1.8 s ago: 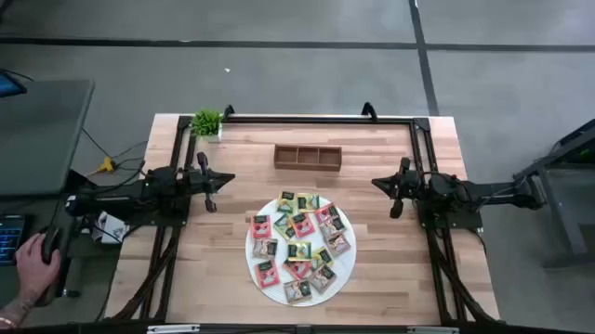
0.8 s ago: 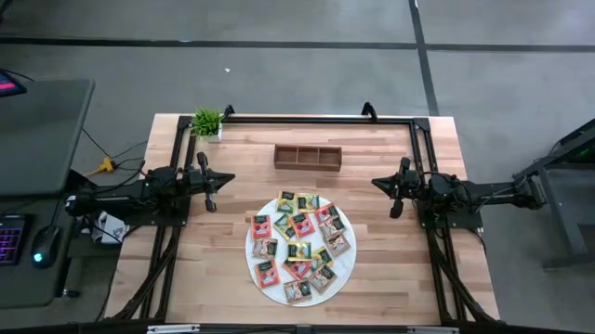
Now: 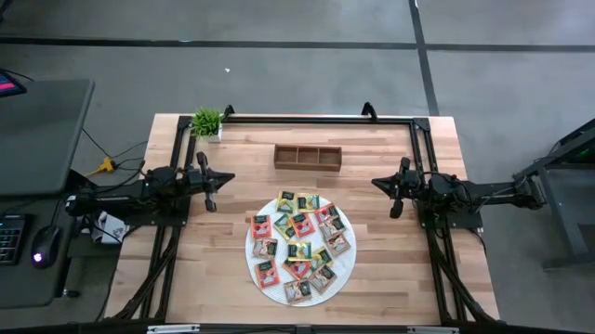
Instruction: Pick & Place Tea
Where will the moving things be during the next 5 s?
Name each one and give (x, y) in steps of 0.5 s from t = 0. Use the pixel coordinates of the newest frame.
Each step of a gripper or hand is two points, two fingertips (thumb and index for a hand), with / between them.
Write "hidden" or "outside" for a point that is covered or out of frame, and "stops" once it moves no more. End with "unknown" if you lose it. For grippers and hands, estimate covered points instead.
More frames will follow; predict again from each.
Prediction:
robot's left gripper: (235, 176)/(235, 176) (234, 175)/(234, 175) (235, 176)/(235, 176) (241, 178)/(241, 179) (247, 179)/(247, 179) (244, 181)/(246, 186) (244, 202)/(250, 205) (245, 212)/(253, 214) (251, 219)/(259, 220) stops

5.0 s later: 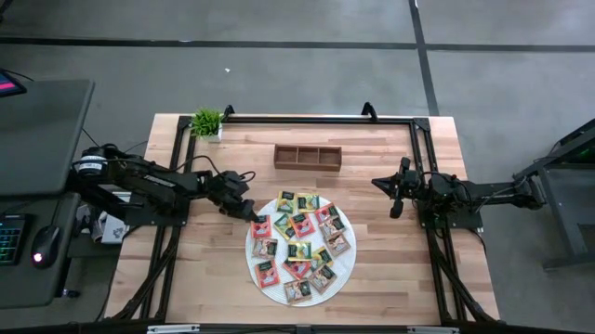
red tea bag: (261, 226) (261, 226) (261, 226) (263, 226) (266, 227) (268, 227) (268, 220) (269, 211) (274, 188) (279, 165) (284, 153)
robot's left gripper: (252, 220)/(259, 221) (253, 219)/(257, 220) (253, 221)/(256, 221) (256, 220)/(259, 220) (261, 218)/(264, 219) (265, 218)/(265, 218) (269, 214)/(269, 214) (265, 201)/(265, 201) (266, 174)/(266, 174) (271, 156)/(271, 156) (282, 148)/(282, 148)

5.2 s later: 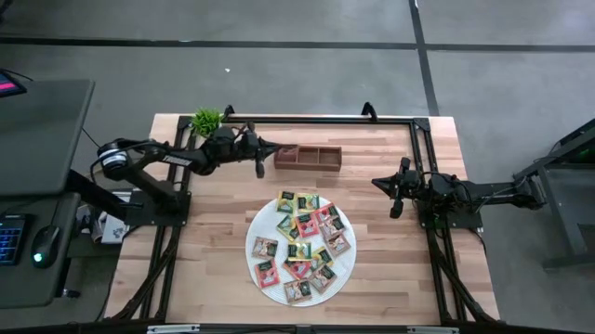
robot's left gripper: (283, 145)/(283, 145) (281, 145)/(281, 145) (284, 146)/(285, 146) (283, 145)/(284, 146) (284, 138)/(287, 147) (282, 175)/(278, 183) (272, 208)/(267, 215) (270, 226)/(262, 233) (275, 232)/(268, 241) (281, 231)/(272, 245) (282, 235)/(274, 249)

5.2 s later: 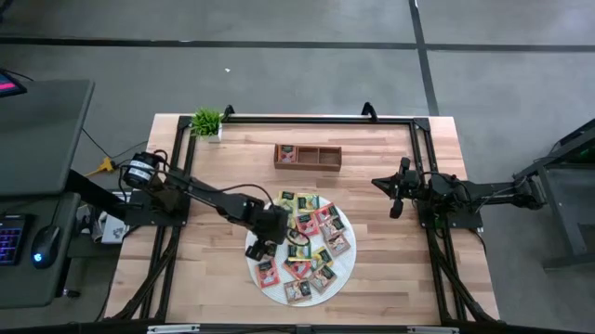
brown tea bag: (265, 248) (265, 248) (266, 247) (267, 246) (269, 245) (278, 221) (294, 191) (306, 167) (315, 150) (314, 145) (311, 145)
robot's left gripper: (281, 235)/(273, 250) (280, 236)/(272, 251) (279, 237)/(273, 251) (278, 241)/(274, 248) (276, 243)/(275, 243) (281, 225)/(281, 225) (305, 178)/(305, 178) (309, 152)/(309, 152) (319, 139)/(319, 139) (311, 135)/(311, 135) (309, 141)/(309, 141)

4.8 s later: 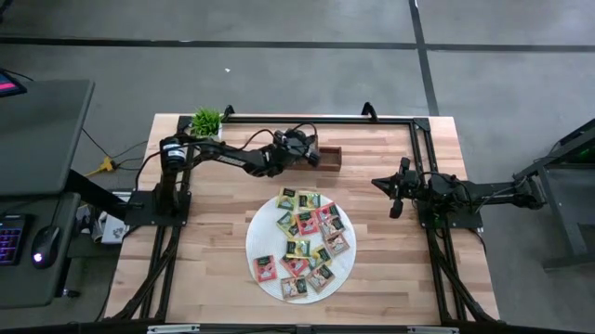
brown tea bag: (311, 145) (310, 146) (309, 145) (308, 141) (306, 138) stops
hand on the left: outside outside outside outside outside outside (282, 332)/(289, 323) (273, 320)/(279, 307) (282, 300)/(286, 286) (292, 297)/(297, 275) (302, 315)/(295, 294)
robot's left gripper: (310, 137)/(310, 137) (310, 141)/(310, 141) (309, 139)/(309, 139) (300, 132)/(307, 135) (303, 133)/(310, 137) (315, 130)/(321, 136) (305, 119)/(310, 125) (298, 116)/(303, 120) (306, 116)/(314, 120) (300, 109)/(311, 114) (296, 114)/(306, 119)

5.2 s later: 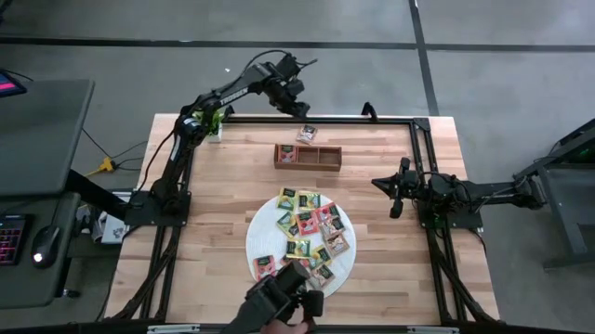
hand on the left: (307, 326)/(290, 310) (309, 326)/(292, 311) (309, 326)/(292, 311) (308, 324)/(292, 310) (308, 323)/(290, 308) (304, 321)/(285, 304) stops
robot's left gripper: (297, 115)/(306, 119) (299, 114)/(308, 119) (299, 114)/(307, 119) (299, 114)/(307, 119) (299, 114)/(308, 119) (297, 113)/(306, 116) (298, 114)/(306, 117) (299, 121)/(307, 123) (298, 120)/(306, 123) (297, 126)/(306, 128) (298, 131)/(306, 133)
robot's right gripper: (371, 182)/(371, 181) (372, 178)/(372, 177) (378, 163)/(379, 162) (388, 149)/(388, 149) (366, 136)/(367, 135) (336, 124)/(336, 124) (320, 121)/(321, 121) (320, 126)/(321, 126) (319, 127)/(319, 127) (317, 133)/(318, 132) (316, 136)/(316, 136)

